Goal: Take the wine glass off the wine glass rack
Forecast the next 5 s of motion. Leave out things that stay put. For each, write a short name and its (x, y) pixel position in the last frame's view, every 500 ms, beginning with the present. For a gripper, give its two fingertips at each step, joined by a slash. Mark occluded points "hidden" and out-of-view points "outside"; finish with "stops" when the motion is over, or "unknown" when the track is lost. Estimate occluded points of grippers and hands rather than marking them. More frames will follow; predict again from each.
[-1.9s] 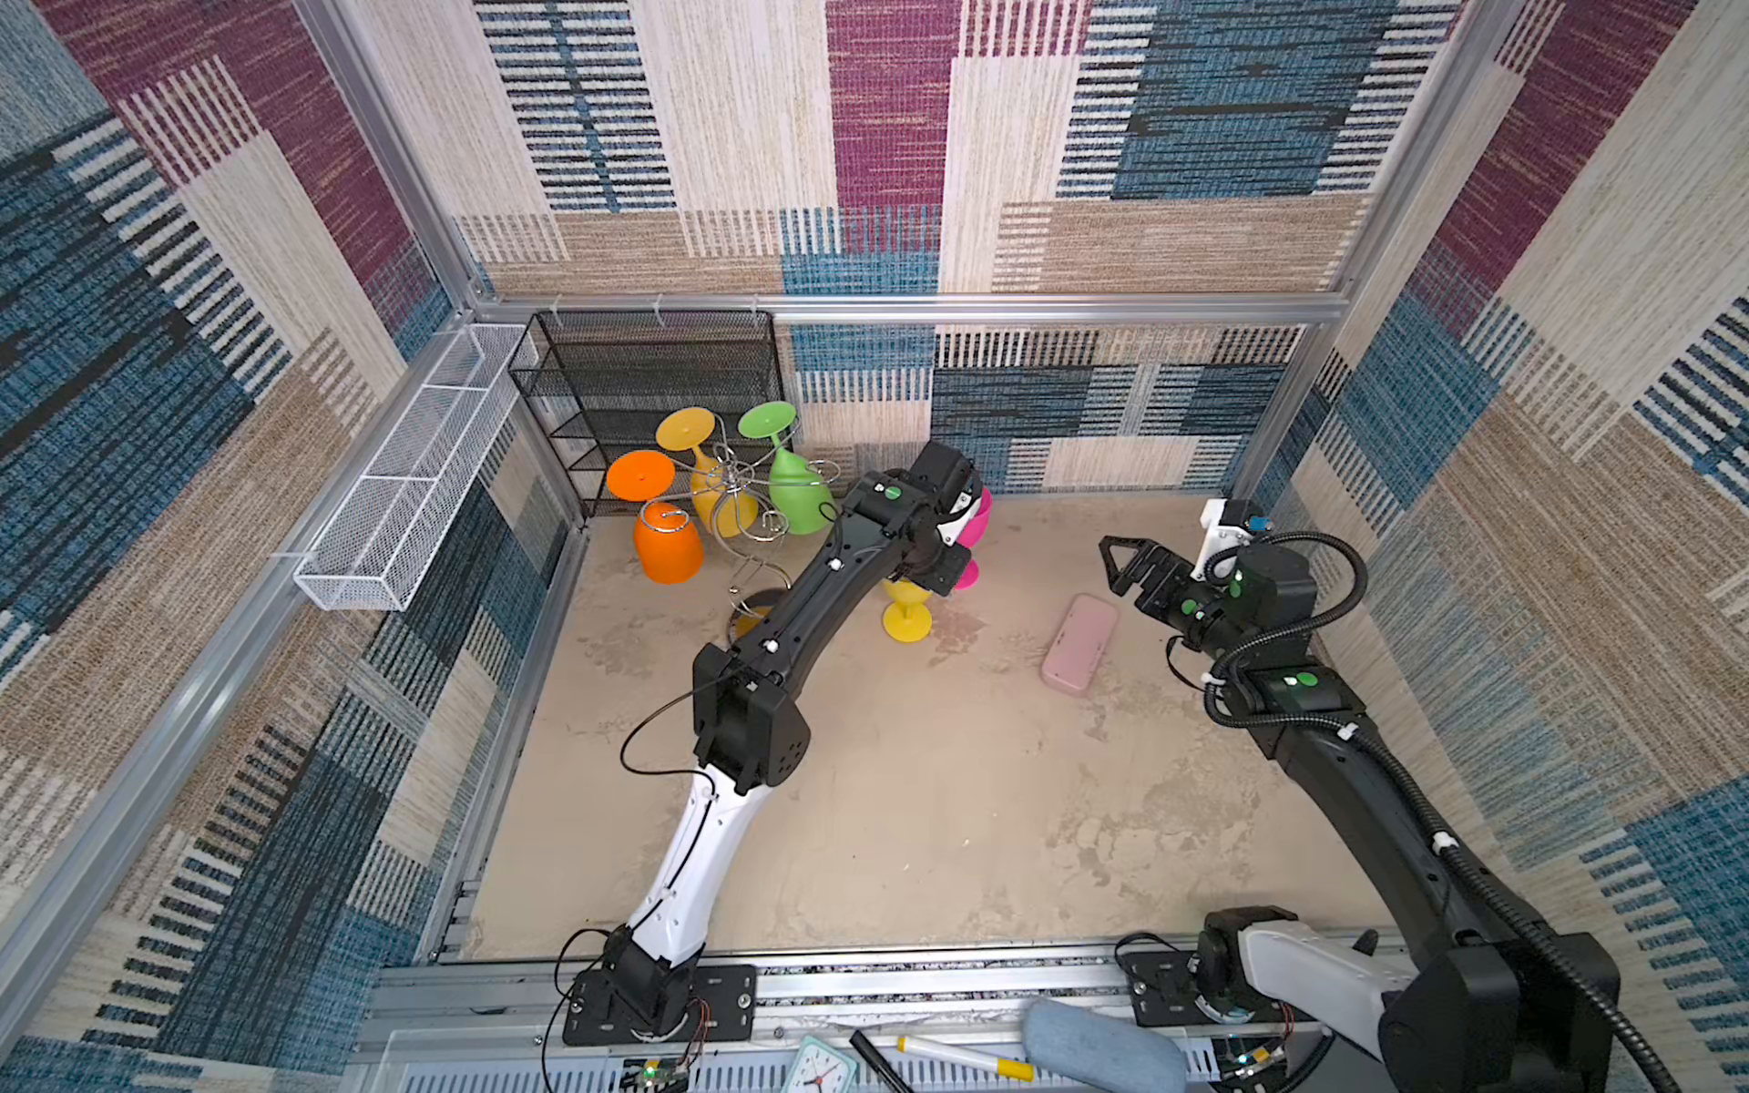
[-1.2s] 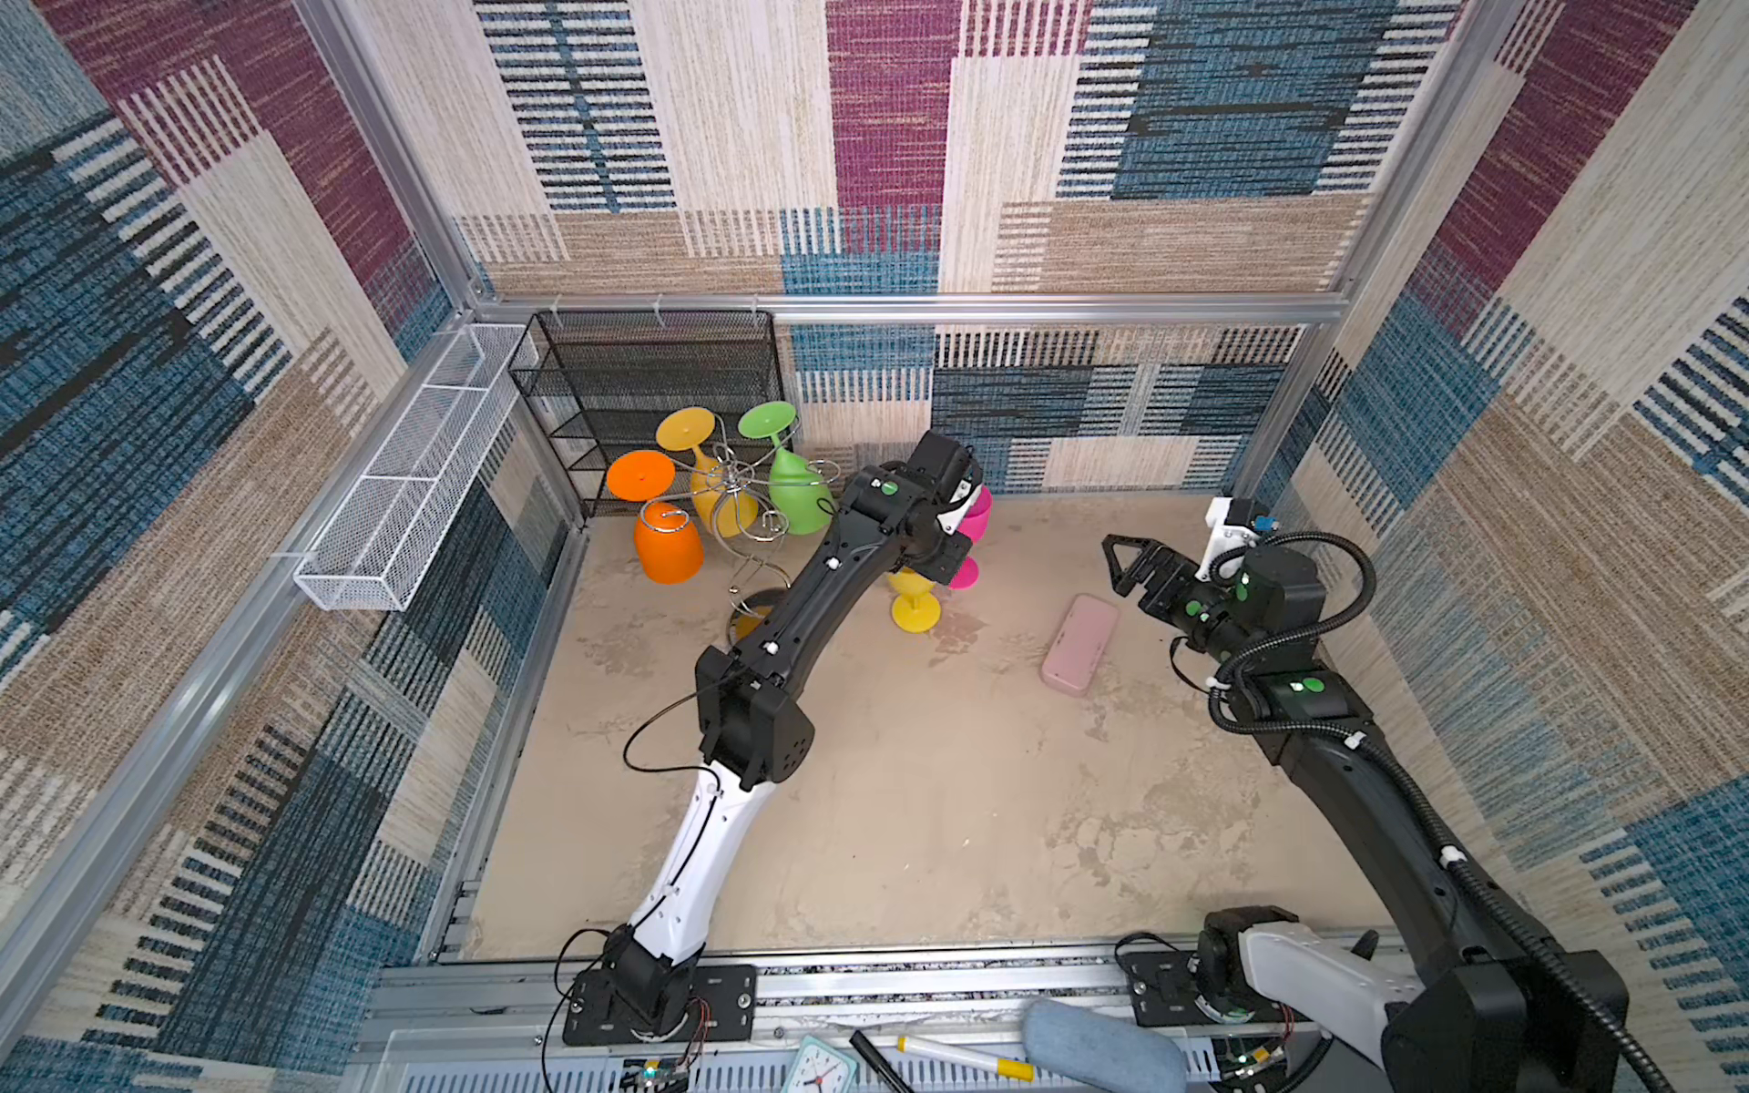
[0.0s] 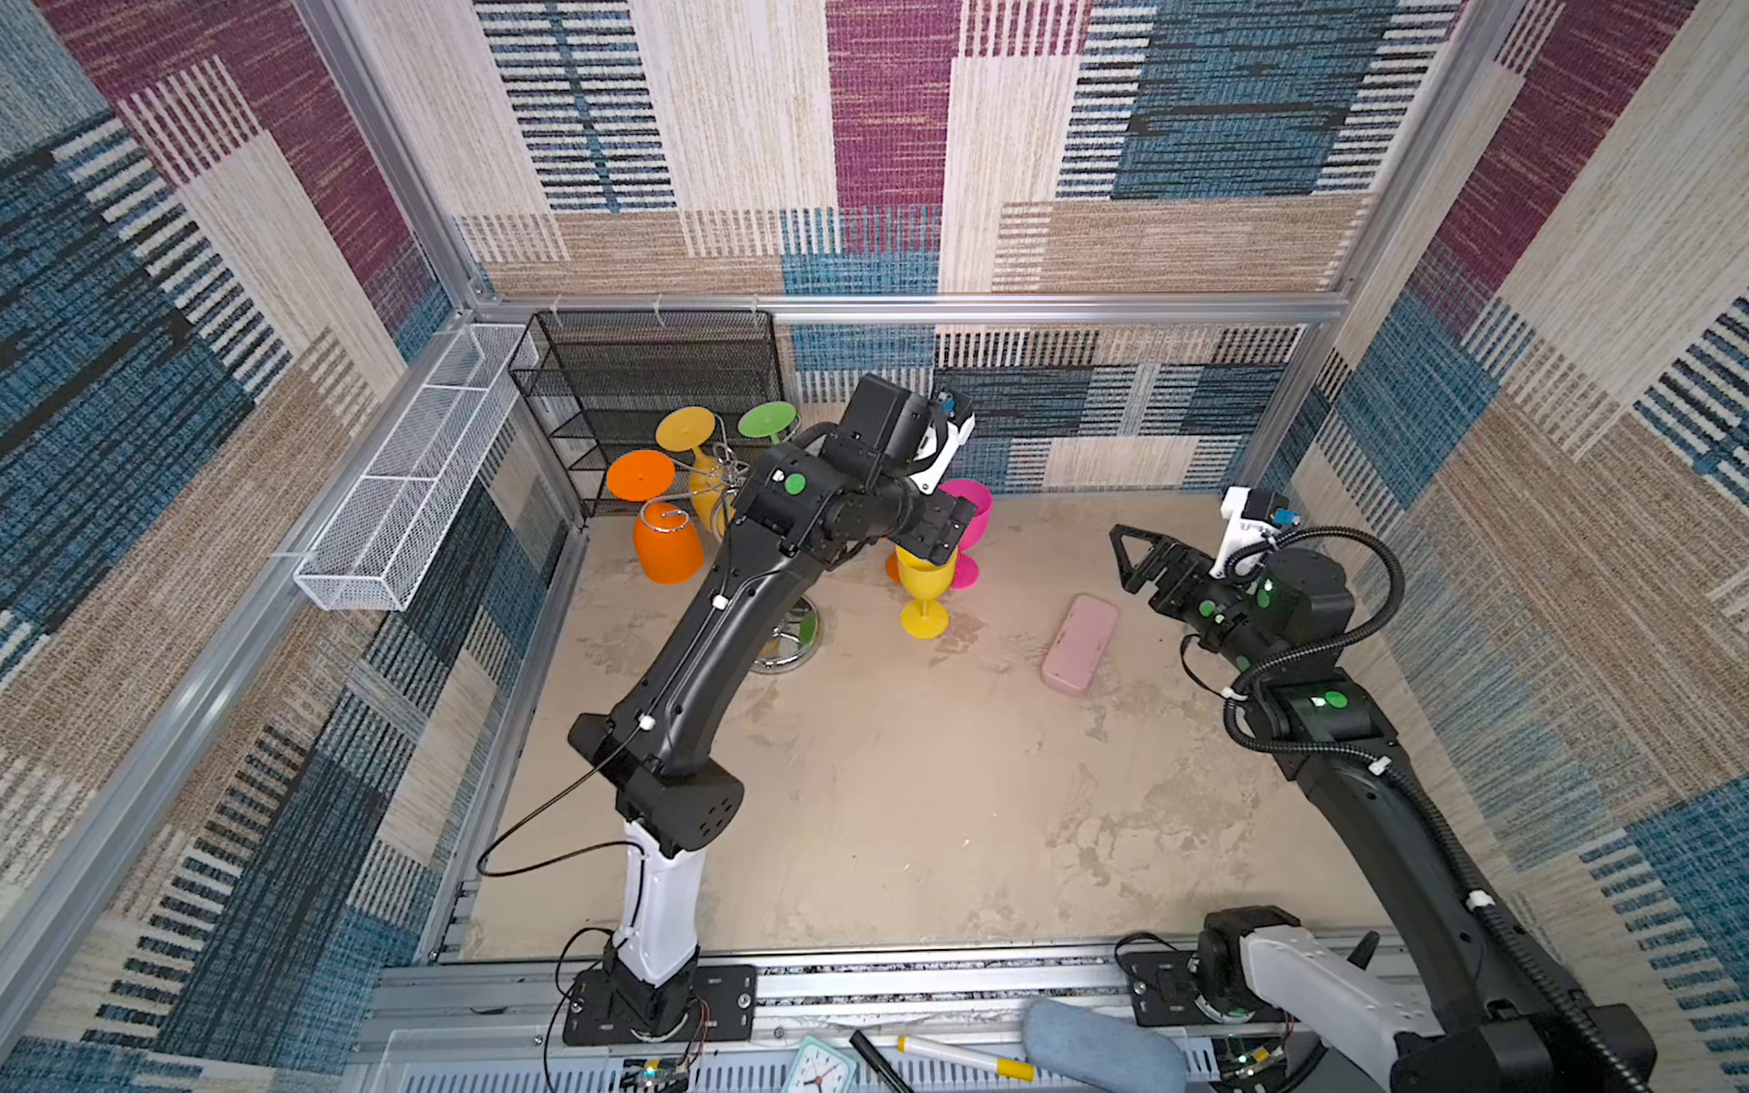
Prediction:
orange wine glass: (659, 519) (659, 519) (659, 519) (659, 519) (663, 532) (675, 556) (686, 564) (696, 569) (698, 573) (699, 574) (731, 581)
amber yellow wine glass: (710, 478) (710, 478) (710, 478) (710, 478) (696, 485) (669, 507) (661, 517) (657, 524) (652, 527) (654, 526) (665, 546)
green wine glass: (790, 475) (790, 475) (790, 475) (790, 475) (774, 469) (742, 468) (725, 470) (713, 474) (706, 475) (707, 475) (684, 490)
robot's left gripper: (908, 491)/(964, 525) (783, 500)/(853, 530) (626, 558)/(698, 561) (581, 596)/(644, 576) (591, 597)/(648, 573) (586, 596)/(643, 573) (579, 597)/(637, 573) (589, 608)/(644, 583) stops
robot's right gripper: (1113, 530)/(1162, 552) (1041, 524)/(1088, 535) (865, 529)/(918, 517) (756, 541)/(811, 513) (754, 521)/(800, 500) (787, 504)/(834, 484) (814, 477)/(862, 460) (832, 500)/(883, 480) (751, 520)/(803, 492) (736, 518)/(791, 494) (771, 510)/(825, 489)

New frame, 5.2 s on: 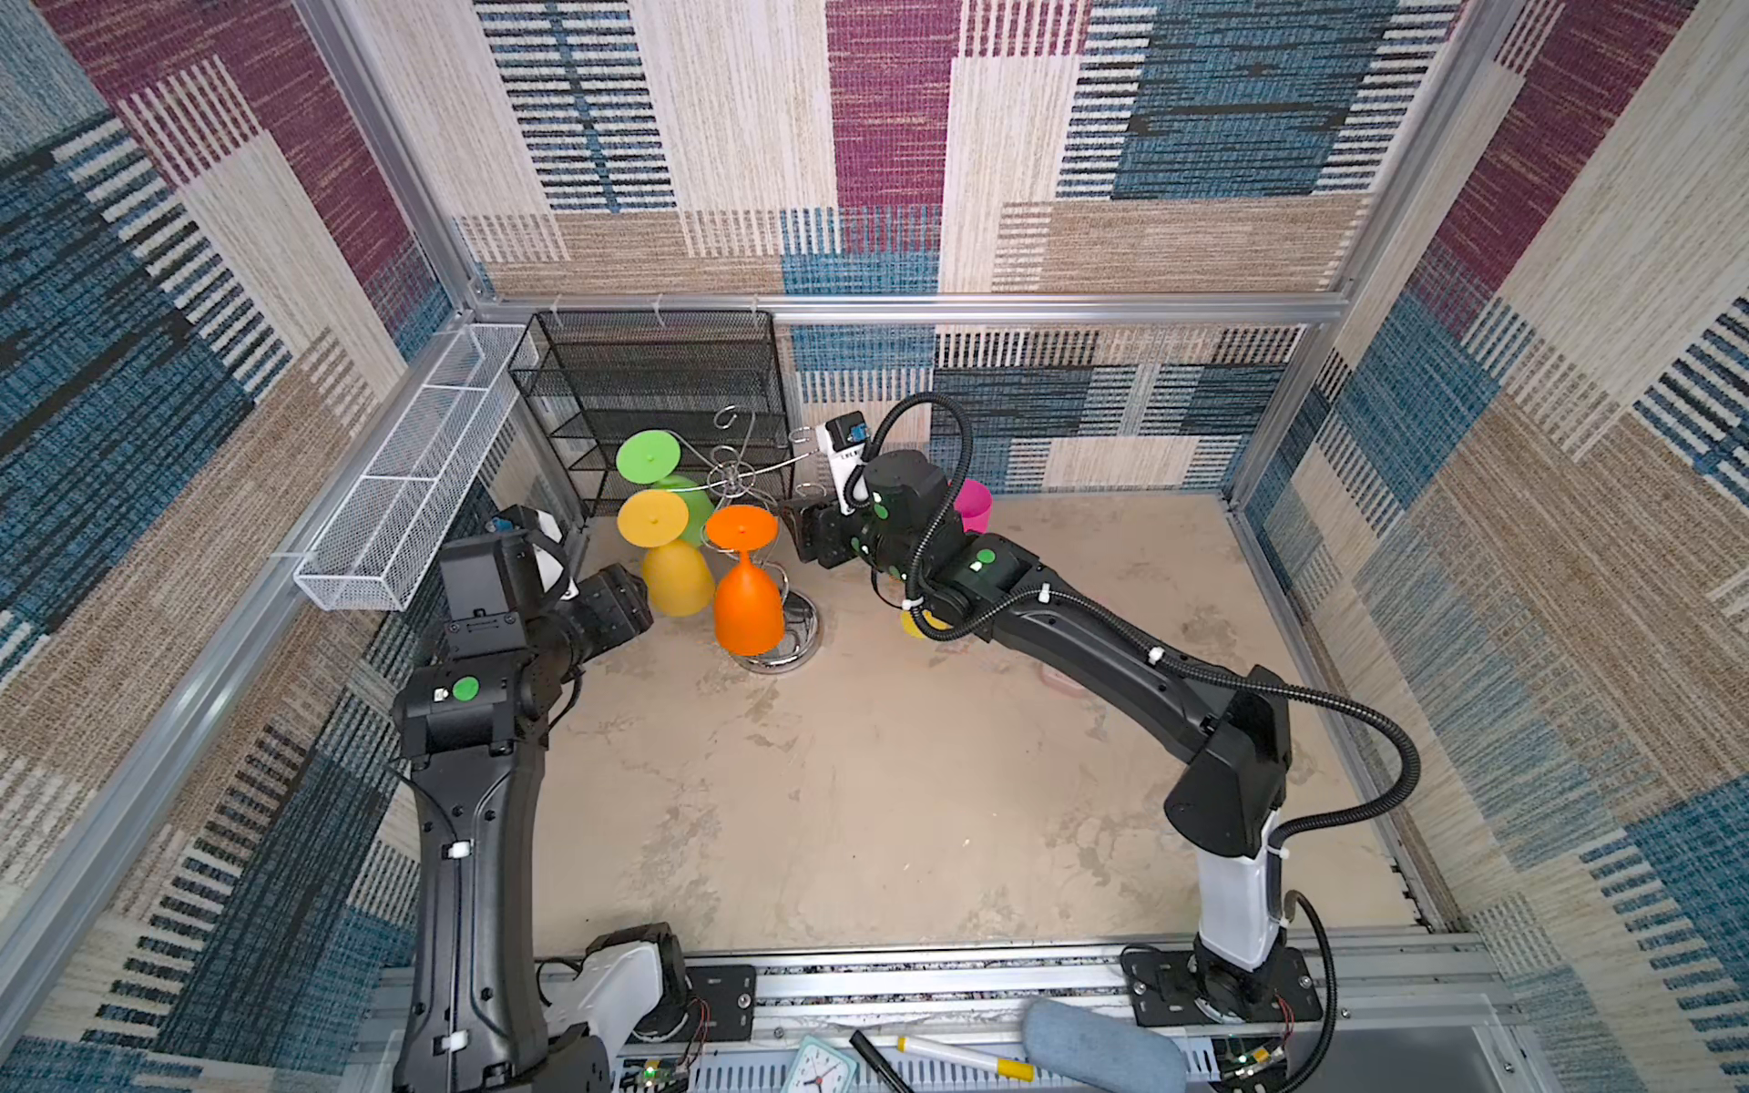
orange wine glass: (746, 585) (782, 572) (779, 571) (782, 574) (782, 574) (782, 574) (782, 571) (782, 562) (782, 553) (778, 542) (769, 536)
green wine glass: (672, 497) (654, 526) stops
robot's left gripper: (590, 611)/(642, 585) (593, 612)/(646, 586) (617, 602)/(667, 581) (661, 598)/(711, 596) (681, 602)/(729, 612) stops
robot's right gripper: (782, 506)/(836, 486) (812, 480)/(866, 465) (835, 478)/(888, 466) (835, 487)/(873, 491) (832, 483)/(859, 498) (834, 489)/(854, 506) (811, 503)/(825, 518) (790, 508)/(800, 520) (790, 511)/(793, 516) stops

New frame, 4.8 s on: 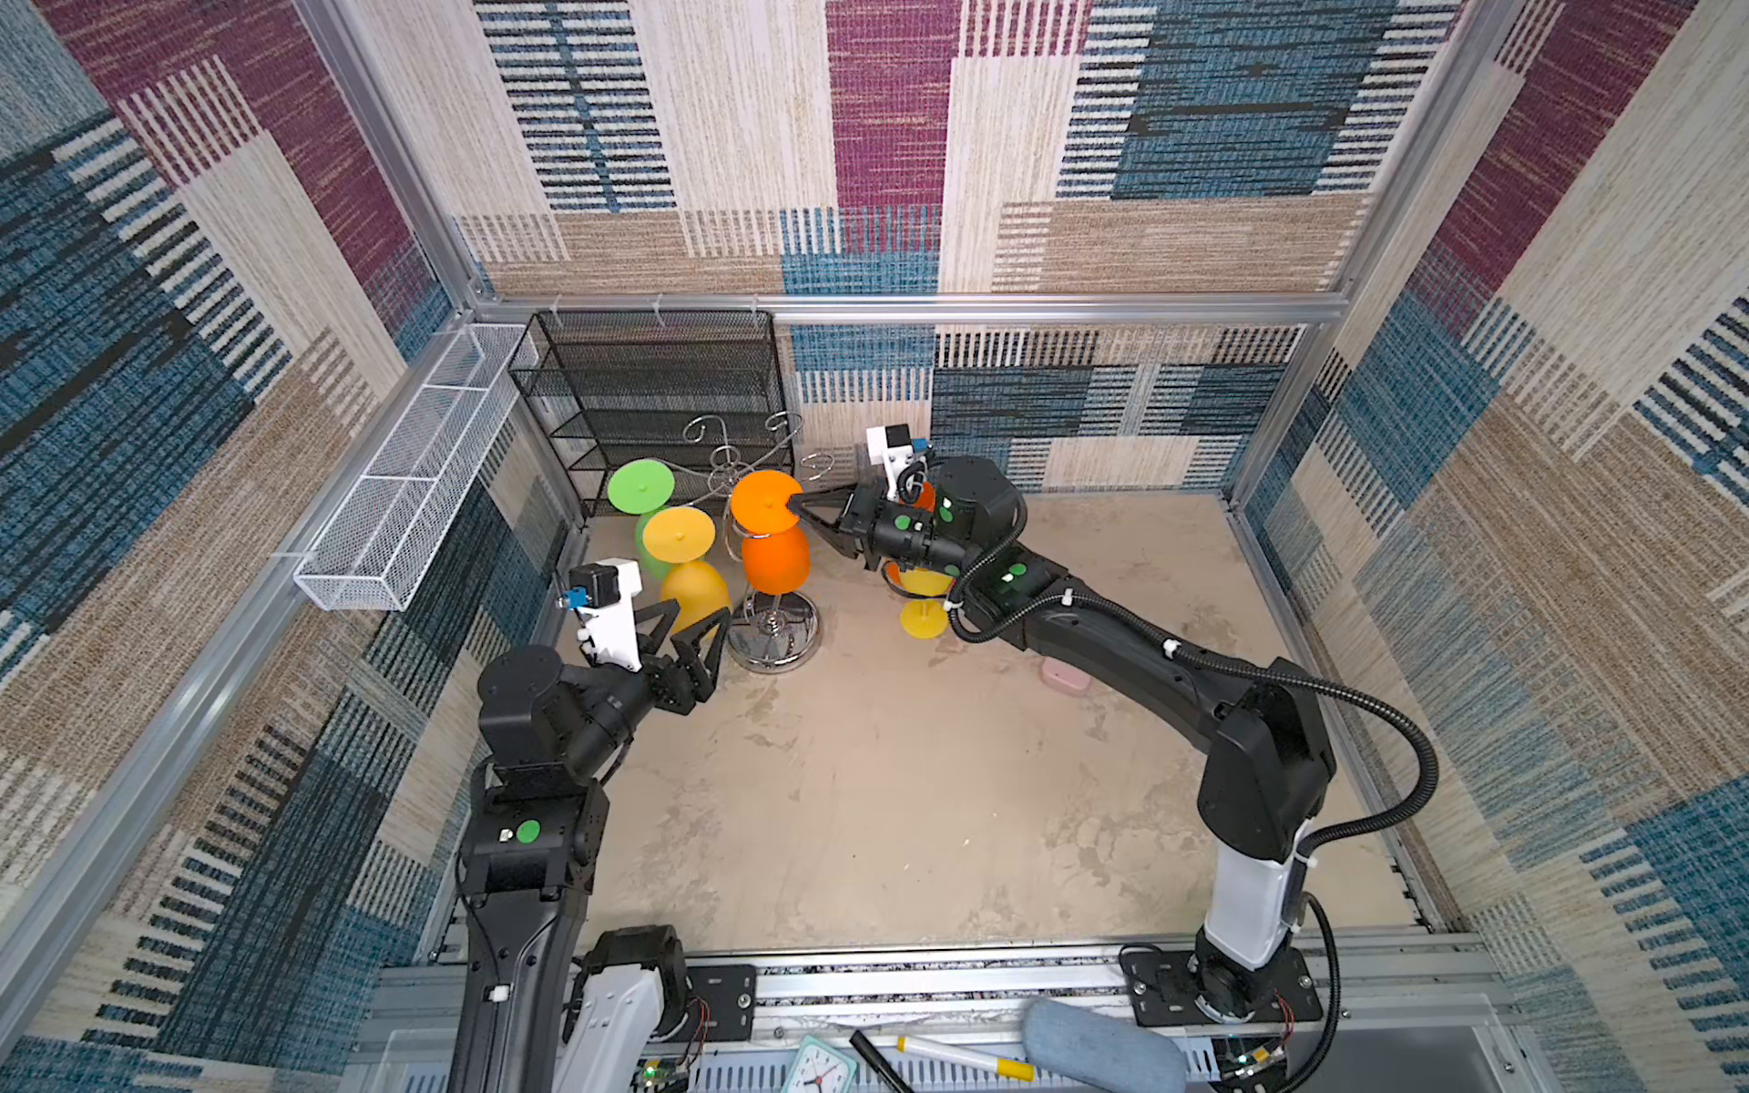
orange wine glass: (771, 533) (767, 541) (766, 545) (767, 541) (767, 538) (773, 532) (787, 525) (780, 518) (801, 506) (826, 505) (879, 521)
amber yellow wine glass: (689, 577) (689, 577) (690, 577) (692, 579) (695, 581) (704, 585) (721, 593) stops
robot's right gripper: (789, 501)/(791, 504) (788, 509)/(789, 511) (779, 521)/(780, 523) (761, 518)/(762, 520) (768, 503)/(769, 505) (796, 497)/(797, 499) (802, 495)/(803, 497) (793, 491)/(794, 493) (812, 477)/(813, 479) (835, 476)/(836, 478) (885, 496)/(887, 498)

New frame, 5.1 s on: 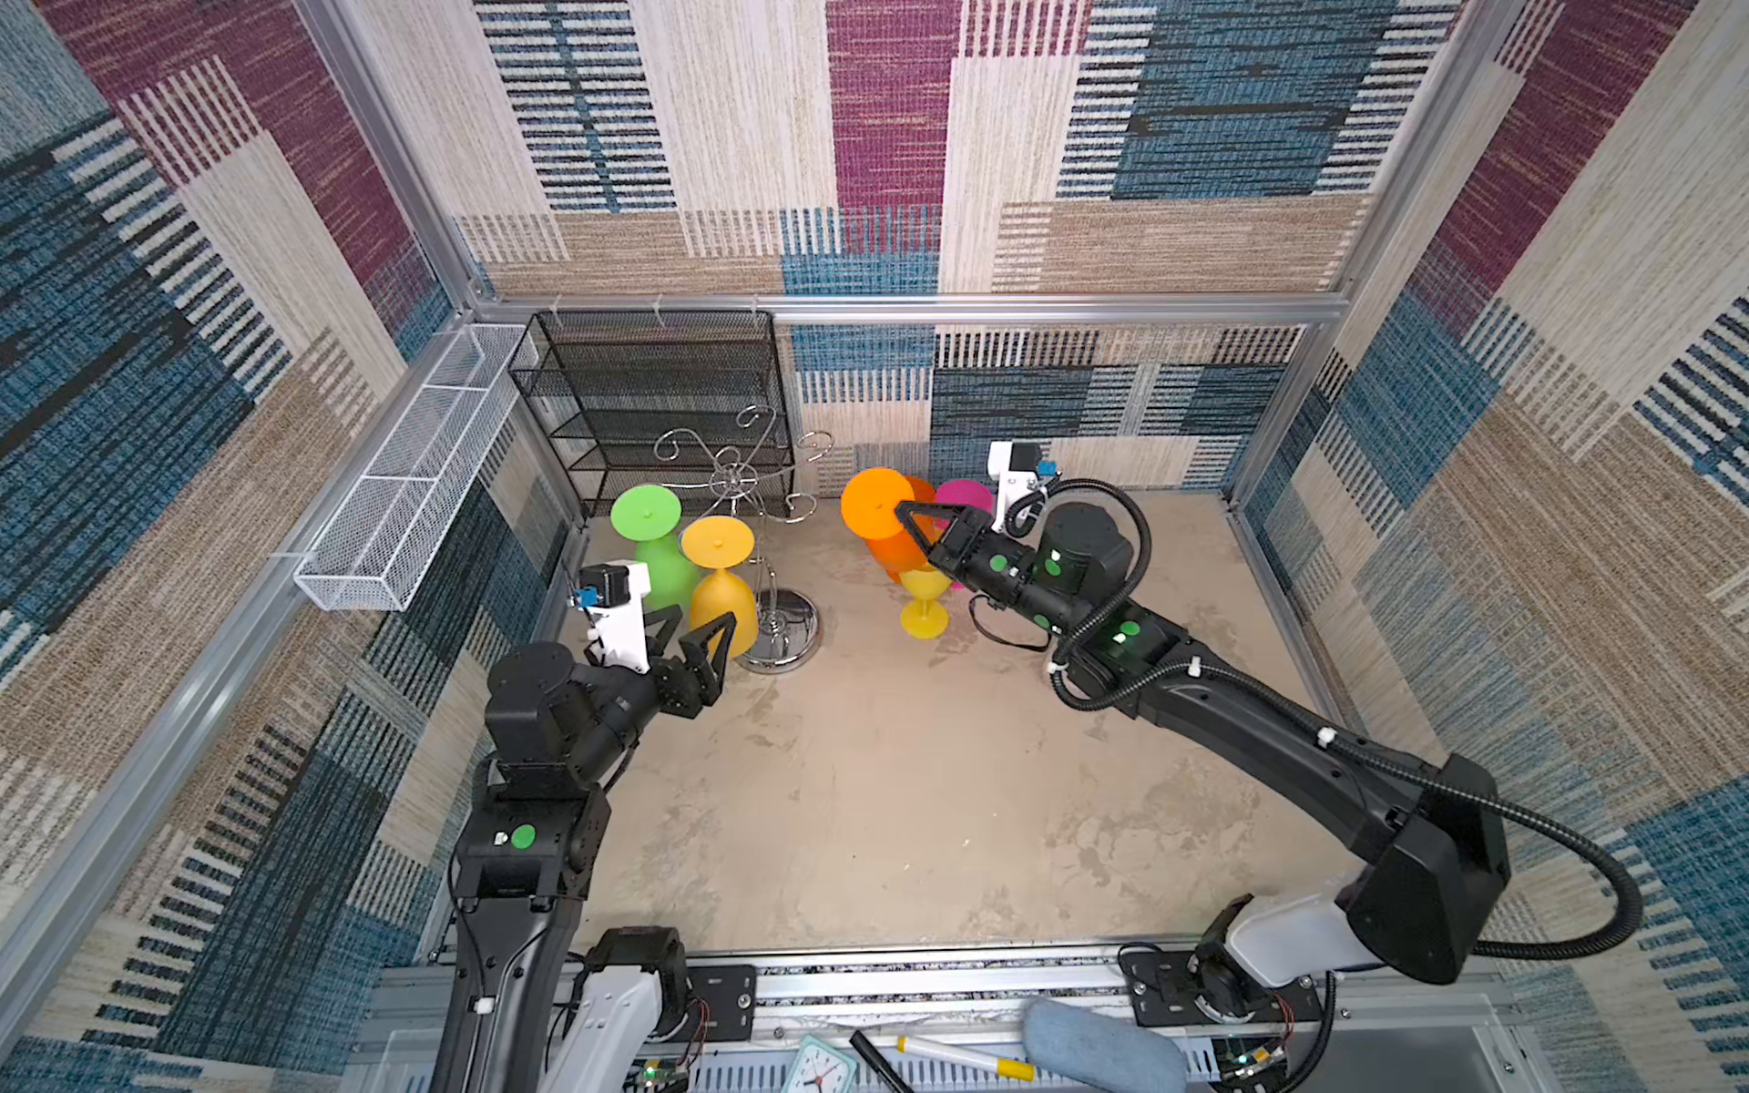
orange wine glass: (891, 525) (943, 571) (979, 605) (933, 645) (913, 659) (886, 661) (873, 665) (874, 668) (881, 688) (885, 708) (887, 703)
robot's left gripper: (680, 609)/(732, 617) (683, 646)/(736, 652) (735, 726)/(763, 711) (759, 744)/(776, 718) (780, 746)/(792, 714) (809, 756)/(821, 726) (814, 750)/(822, 726) (825, 732)/(826, 728) (830, 748)/(831, 745) stops
robot's right gripper: (898, 508)/(899, 509) (937, 600)/(939, 599) (963, 667)/(966, 664) (909, 731)/(912, 728) (885, 753)/(886, 750) (865, 755)/(866, 752) (852, 758)/(853, 755) (848, 758)/(850, 755) (879, 750)/(918, 702) (926, 643)/(961, 613) (881, 660)/(908, 639)

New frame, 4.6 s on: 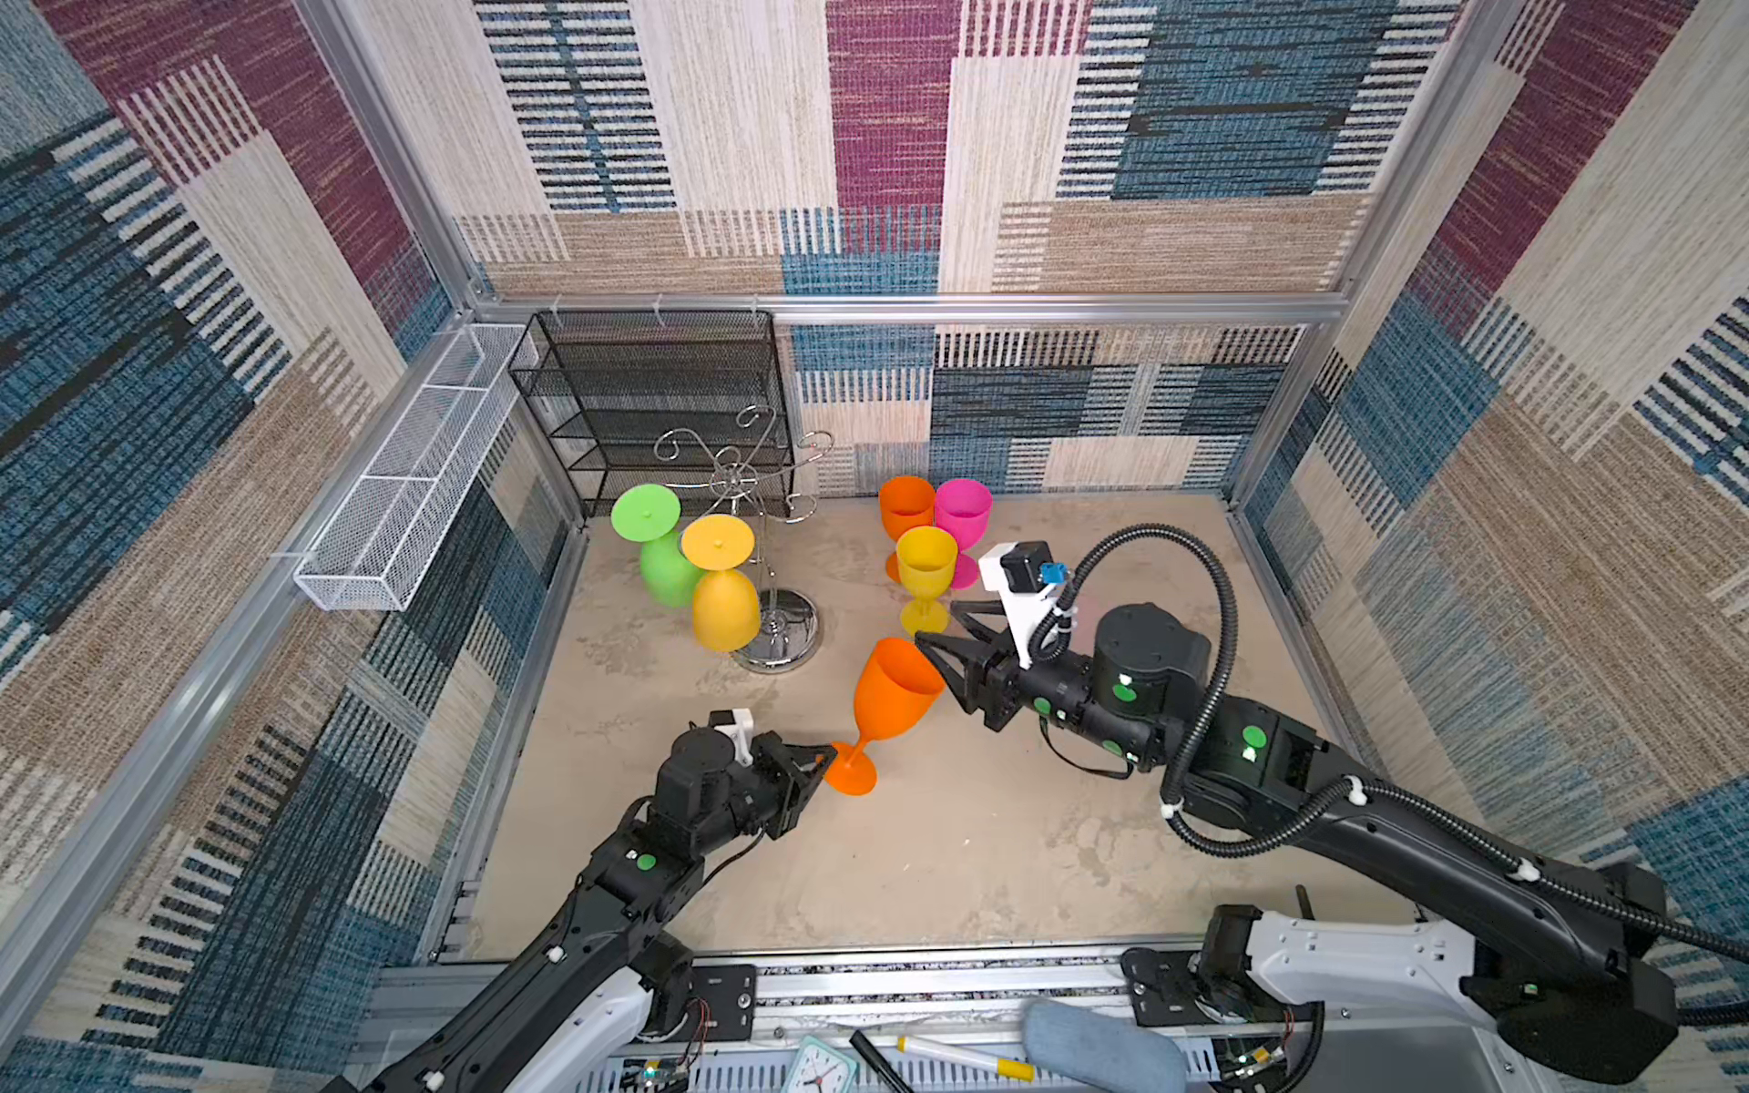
orange wine glass: (885, 708) (887, 702) (891, 693) (903, 675) (948, 640) (1020, 568) (1038, 511) (1030, 506) (1030, 525) stops
robot's left gripper: (833, 753)/(833, 750) (838, 744)/(838, 742) (841, 735)/(841, 733) (840, 733)/(841, 731) (825, 742)/(839, 715) (800, 757)/(834, 731) (790, 761)/(830, 740) (780, 762)/(822, 742) (777, 764)/(819, 745) (762, 766)/(807, 749) (712, 774)/(764, 756)
robot's right gripper: (915, 639)/(948, 611) (877, 667)/(902, 648) (874, 681)/(892, 669) (875, 684)/(876, 683) (933, 633)/(935, 632) (1003, 544)/(1006, 544) (1024, 477)/(1026, 477) (1012, 486)/(1014, 486) (1005, 508)/(1015, 506) (998, 478)/(1037, 471) (996, 460)/(1046, 452)

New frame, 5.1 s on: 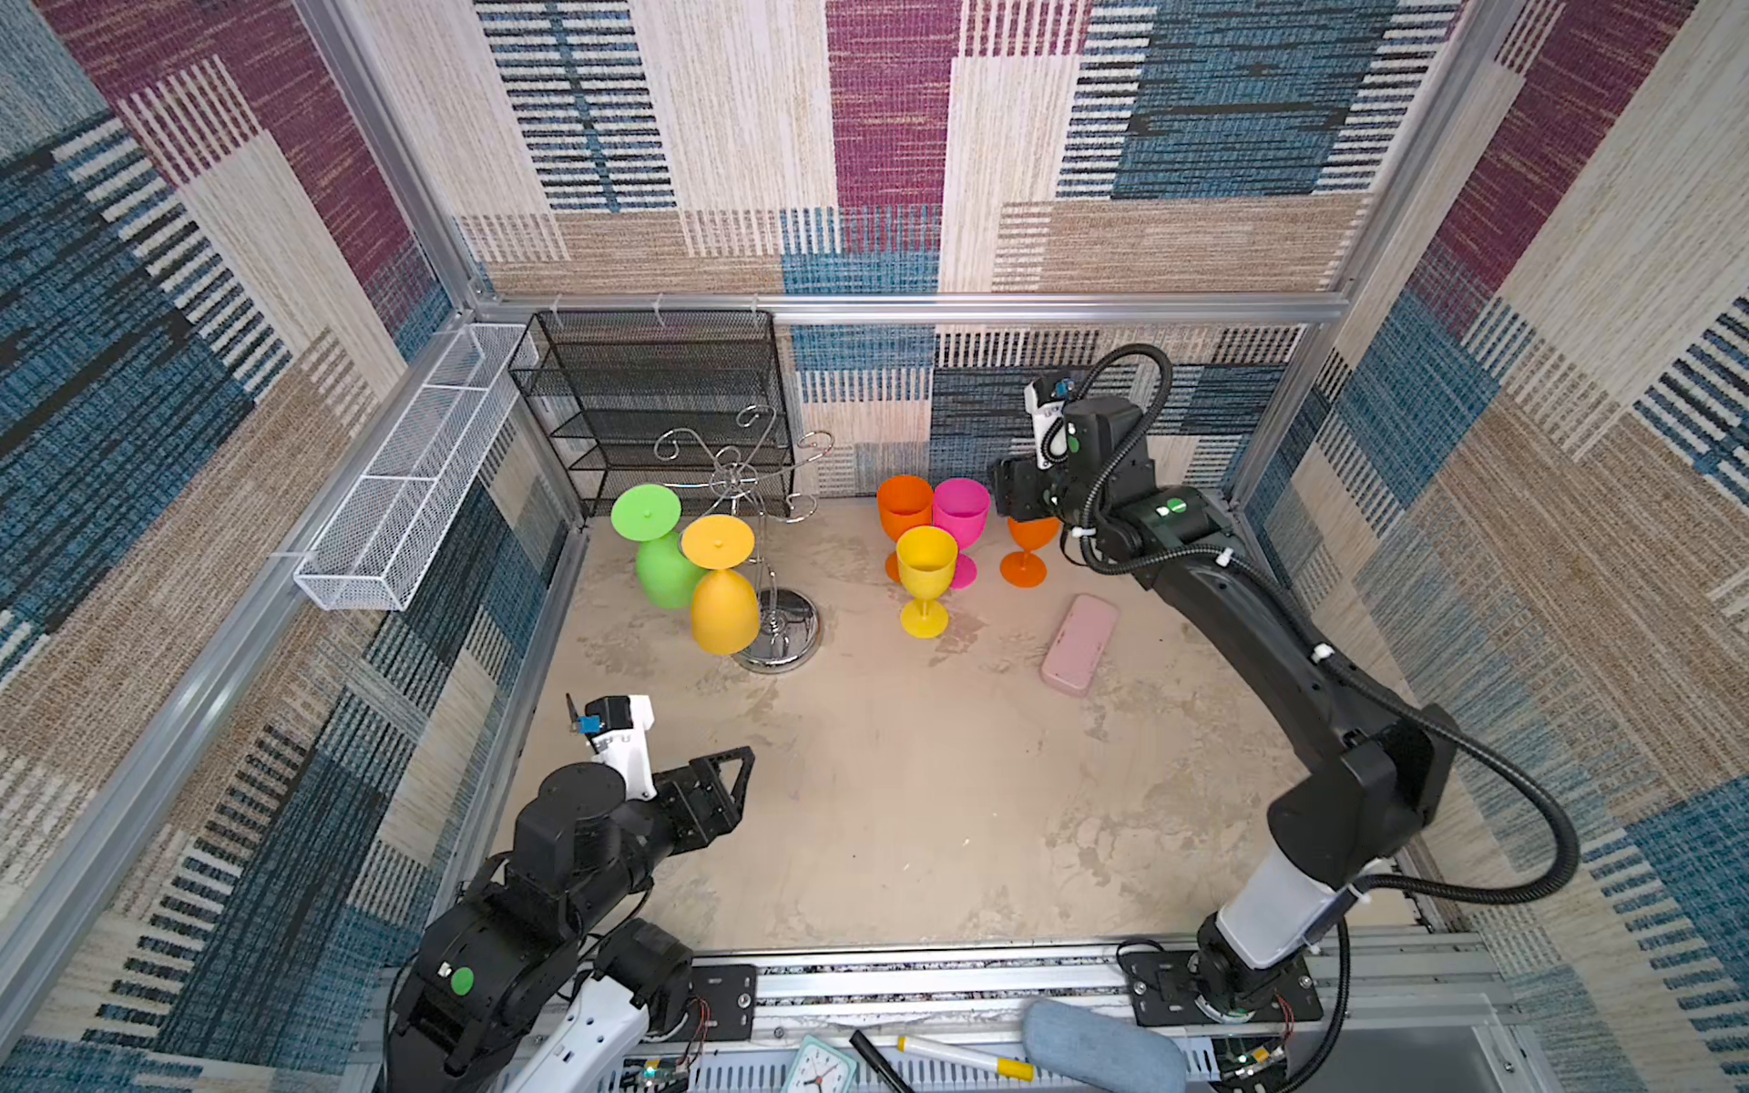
robot's left gripper: (697, 770)/(751, 753) (680, 687)/(739, 666) (671, 547)/(736, 529) (633, 559)/(692, 534) (634, 577)/(682, 553) stops
robot's right gripper: (992, 469)/(1044, 460) (964, 528)/(1002, 527) (885, 544)/(912, 546) (793, 555)/(811, 563) (743, 555)/(754, 569) (729, 552)/(737, 566) (724, 542)/(729, 552) (726, 549)/(729, 557) (732, 548)/(732, 550) stops

